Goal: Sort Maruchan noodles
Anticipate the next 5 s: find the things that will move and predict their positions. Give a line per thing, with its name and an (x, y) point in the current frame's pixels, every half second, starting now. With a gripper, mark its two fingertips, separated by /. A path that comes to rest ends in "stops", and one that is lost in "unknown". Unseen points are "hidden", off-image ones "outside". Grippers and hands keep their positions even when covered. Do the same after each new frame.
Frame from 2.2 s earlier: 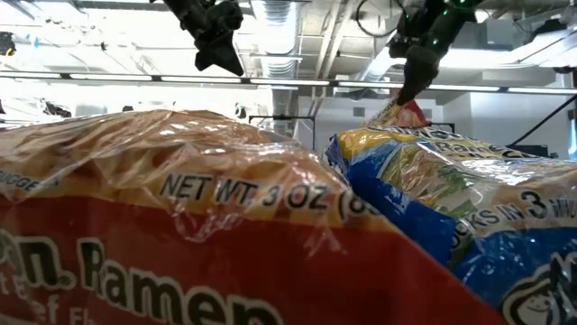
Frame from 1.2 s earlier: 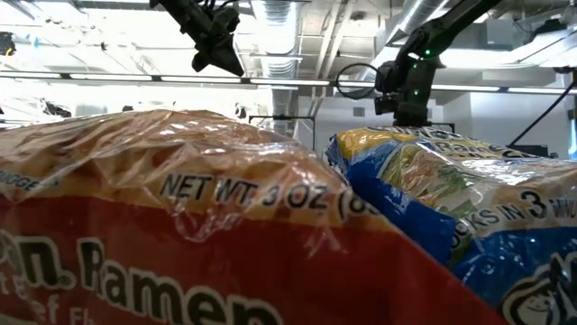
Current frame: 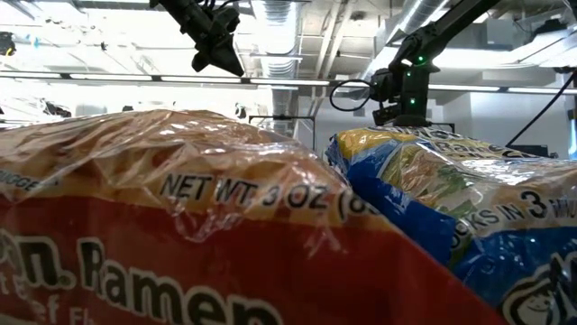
robot's left gripper: (242, 74)/(242, 74) (242, 74)/(242, 74) (241, 75)/(241, 75) (239, 76)/(239, 76) (243, 48)/(243, 48) (211, 2)/(211, 2) (188, 12)/(188, 12) (202, 2)/(202, 2) outside outside outside
robot's right gripper: (406, 164)/(406, 164) (407, 164)/(407, 164) (409, 164)/(410, 164) (402, 136)/(405, 139) (380, 103)/(384, 115) (377, 63)/(376, 82) (386, 65)/(384, 83) (464, 73)/(454, 100) (522, 40)/(494, 79) (473, 65)/(440, 91) (434, 17)/(406, 61)

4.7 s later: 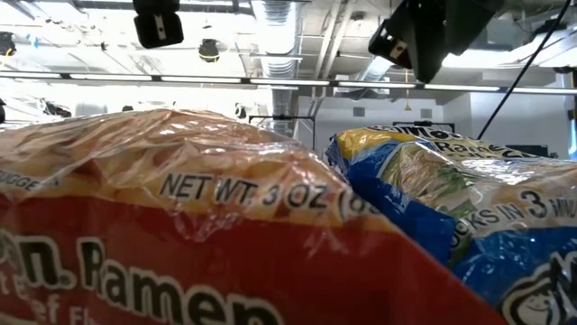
blue soy sauce ramen packet: (482, 226) (482, 226) (479, 210) (475, 194) (459, 185) (399, 152) (321, 107) (306, 110) (301, 115) (300, 132) (302, 159)
dark red roast beef ramen packet: (194, 230) (194, 230) (168, 228) (141, 226) (131, 226) stops
robot's left gripper: outside outside outside outside (154, 0)/outside (174, 24)/(172, 12) (199, 53)/(199, 44) (221, 62)/(223, 56) (218, 70)/(221, 66) (215, 74)/(218, 71) (214, 75)/(217, 71)
robot's right gripper: (461, 49)/(428, 78) (432, 13)/(402, 67) (476, 137)/(436, 174) (518, 200)/(476, 228) (499, 210)/(499, 210) (381, 98)/(381, 98) (330, 86)/(330, 86) (310, 94)/(310, 94) (308, 80)/(308, 80) (301, 117)/(301, 117) (303, 143)/(303, 143)

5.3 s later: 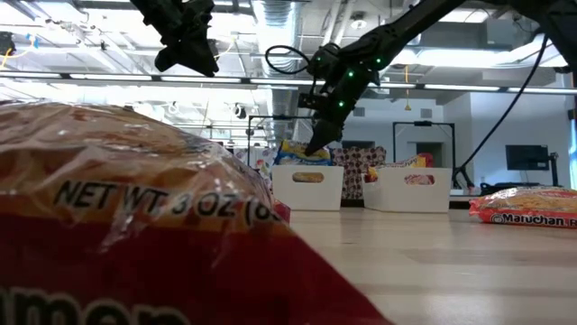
blue soy sauce ramen packet: (303, 169) (304, 161) (304, 167) (305, 173) (304, 178) stops
robot's left gripper: (214, 75)/(217, 71) (214, 75)/(217, 71) (213, 75)/(216, 72) (213, 75)/(217, 71) (213, 75)/(216, 72) (209, 71)/(211, 66) (192, 48)/(192, 38) (143, 22)/(140, 7) (154, 61)/(152, 32) (166, 78)/(161, 38) (148, 130)/(140, 83)
robot's right gripper: (306, 153)/(306, 153) (307, 144)/(307, 144) (310, 164)/(310, 164) (311, 163)/(310, 160) (305, 150)/(304, 144) (313, 97)/(315, 96) (336, 44)/(338, 50) outside outside outside outside

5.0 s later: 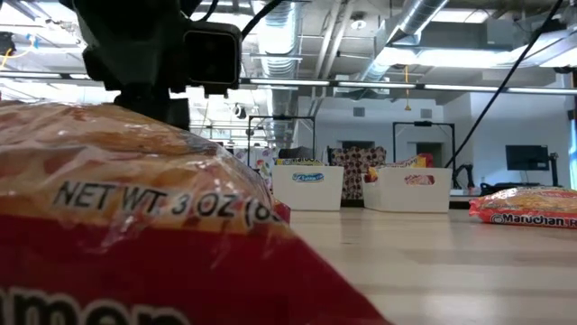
dark red roast beef ramen packet: (131, 226) (131, 226) (137, 225) (145, 224) (143, 220) (119, 205) (144, 190) (172, 185) (186, 186) (210, 185) (216, 185)
robot's left gripper: (148, 130)/(140, 83) (128, 166)/(116, 122) (110, 178)/(95, 129) (95, 189)/(77, 145) (76, 176)/(75, 174) (89, 108)/(89, 108) (134, 125)/(134, 125) (166, 132)/(166, 132) (180, 136)/(180, 136) (199, 143)/(199, 143) (208, 142)/(208, 142)
robot's right gripper: outside outside outside outside outside outside outside outside outside (314, 14)/(314, 21) (325, 44)/(321, 53)

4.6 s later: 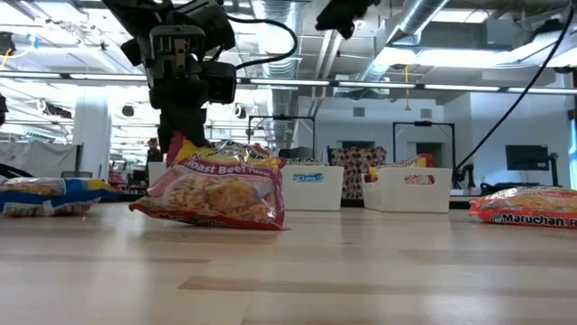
dark red roast beef ramen packet: (215, 185) (217, 185) (219, 184) (221, 184) (221, 184) (223, 183) (229, 182) (234, 182) (238, 186) (253, 187) (298, 154)
robot's left gripper: (202, 143)/(202, 143) (208, 142)/(208, 142) (208, 142)/(208, 142) (208, 141)/(208, 141) (208, 141)/(208, 141) (210, 139)/(210, 139) (214, 137)/(214, 137) (224, 135)/(224, 135) (233, 133)/(233, 133) (235, 132)/(235, 132) (259, 76)/(259, 76)
robot's right gripper: (317, 20)/(316, 28) (325, 49)/(321, 58) (339, 52)/(336, 67) (379, 76)/(375, 98) (338, 98)/(334, 120) (311, 112)/(311, 131) (278, 134)/(280, 154) (275, 133)/(275, 155) (275, 147)/(276, 168) (273, 163)/(273, 164) (316, 133)/(316, 133)

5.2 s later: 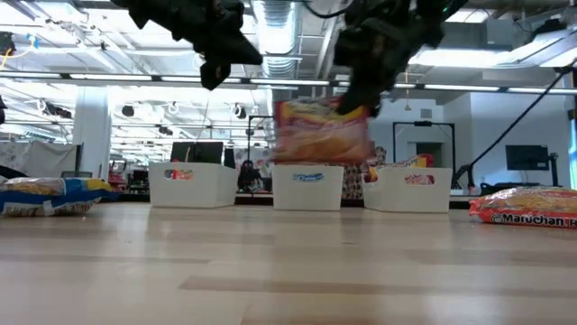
dark red roast beef ramen packet: (323, 132) (350, 146) (377, 160) (404, 174) (407, 177) stops
robot's left gripper: (261, 60)/(261, 60) (260, 65)/(260, 65) (259, 69)/(259, 69) (255, 75)/(255, 75) (255, 74)/(255, 74) (235, 74)/(235, 74) (186, 63)/(187, 50) (118, 75)/(118, 53) (4, 54)/outside outside outside
robot's right gripper: (336, 113)/(336, 113) (380, 102)/(380, 102) (408, 138)/(408, 138) (405, 162)/(405, 162) (409, 163)/(409, 162) (394, 112)/(396, 112) (391, 86)/(393, 88) (393, 82)/(395, 86) (390, 57)/(392, 67) outside/(409, 11) outside

